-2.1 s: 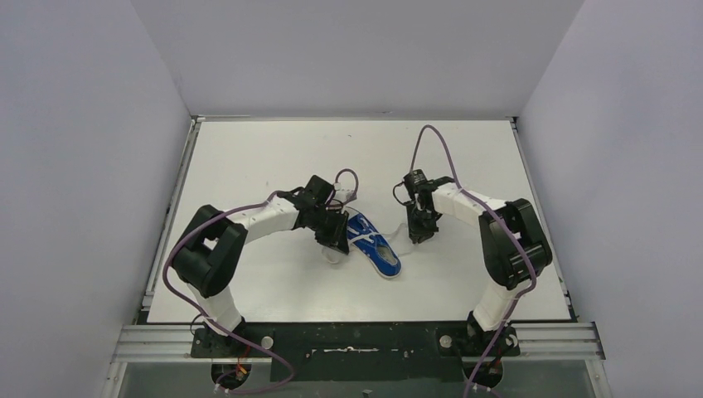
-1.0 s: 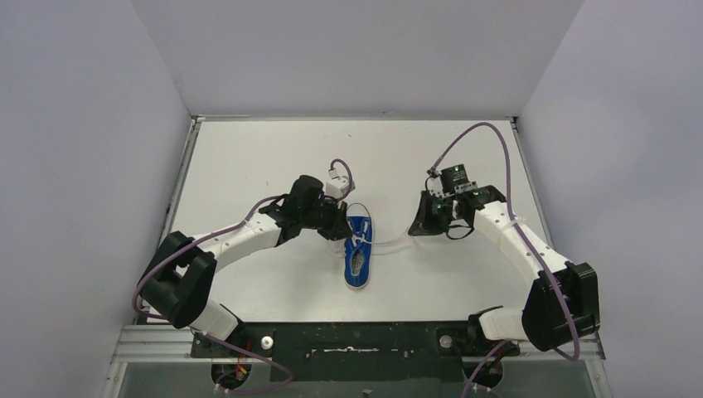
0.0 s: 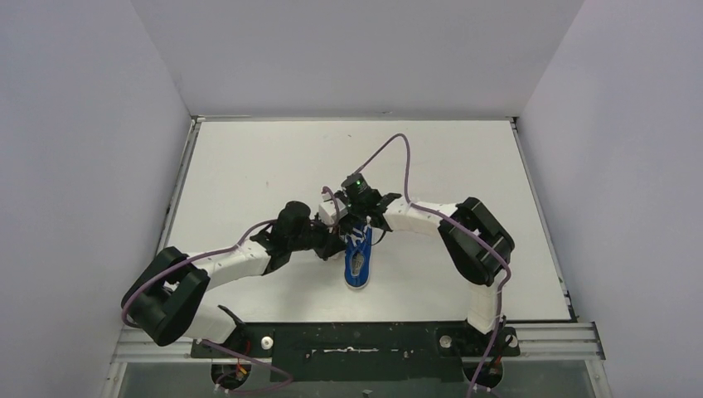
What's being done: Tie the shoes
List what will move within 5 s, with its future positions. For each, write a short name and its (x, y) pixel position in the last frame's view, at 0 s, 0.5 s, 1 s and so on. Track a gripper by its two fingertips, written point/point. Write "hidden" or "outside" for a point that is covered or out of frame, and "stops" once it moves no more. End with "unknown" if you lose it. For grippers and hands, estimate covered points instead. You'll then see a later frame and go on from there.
robot's right gripper: (316, 227)/(321, 230) (360, 204)/(380, 208) (331, 266)/(345, 251) (315, 264)/(329, 249) (317, 254)/(324, 247) (316, 255)/(317, 254) (345, 255)/(347, 255) (410, 260)/(413, 260) (386, 252)/(404, 240) (360, 244)/(364, 236) (361, 250)/(364, 244)

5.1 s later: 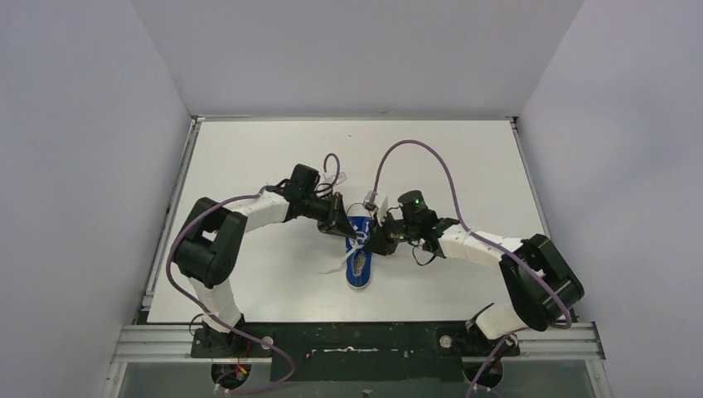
robot's left gripper: (356, 236)/(356, 235) (350, 241)/(350, 241) (344, 247)/(345, 246) (334, 224)/(351, 225) (359, 226)/(365, 227) (358, 236)/(363, 238) (355, 243)/(361, 243) stops
robot's right gripper: (363, 248)/(365, 245) (368, 243)/(370, 242) (372, 245)/(373, 244) (370, 246)/(371, 245) (366, 245)/(368, 244) (366, 245)/(367, 244) (363, 245)/(364, 244) (362, 243)/(363, 242) (363, 233)/(369, 230) (359, 234)/(366, 230) (358, 234)/(361, 232)

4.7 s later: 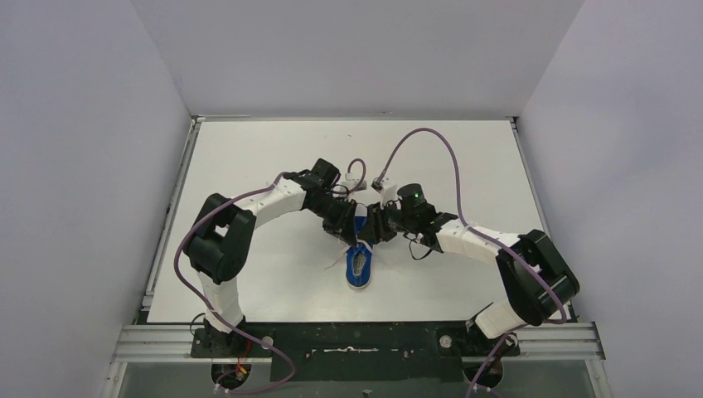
robot's right gripper: (358, 235)/(365, 231) (358, 233)/(360, 232) (360, 235)/(362, 234) (356, 232)/(357, 231) (362, 226)/(372, 223) (376, 233)/(381, 230) (368, 234)/(371, 232) (361, 235)/(365, 231) (361, 234)/(362, 233) (363, 233)/(364, 233) (367, 236)/(368, 236)

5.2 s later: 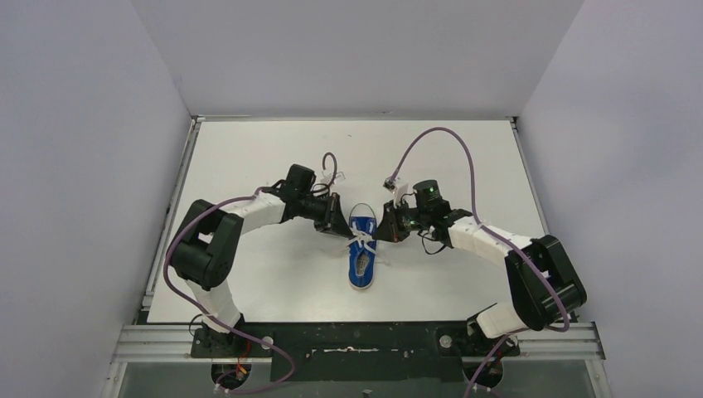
robot's left gripper: (352, 235)/(353, 235) (344, 251)/(344, 251) (340, 254)/(341, 254) (339, 255)/(340, 255) (327, 254)/(337, 252) (335, 250)/(350, 249) (352, 250)/(357, 249) (352, 249)/(353, 249) (332, 266)/(333, 266) (325, 269)/(337, 266) (342, 243)/(352, 237)
robot's right gripper: (373, 236)/(374, 235) (387, 236)/(388, 236) (397, 235)/(399, 236) (400, 238)/(401, 238) (403, 237)/(407, 238) (415, 237)/(429, 239) (421, 240)/(436, 241) (413, 240)/(430, 242) (384, 233)/(397, 238) (374, 224)/(386, 231) (371, 224)/(379, 228)

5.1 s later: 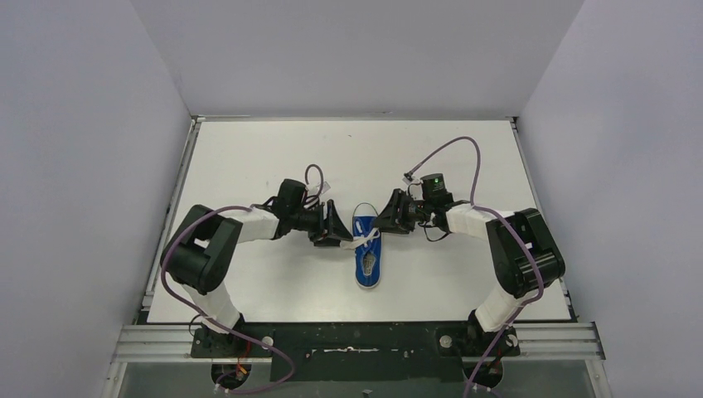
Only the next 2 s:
robot's left gripper: (343, 243)/(352, 238) (346, 242)/(346, 241) (340, 254)/(341, 254) (303, 225)/(324, 223) (247, 209)/(272, 212)
robot's right gripper: (372, 225)/(378, 229) (378, 233)/(380, 234) (390, 242)/(391, 243) (417, 216)/(441, 217) (482, 218)/(528, 215)

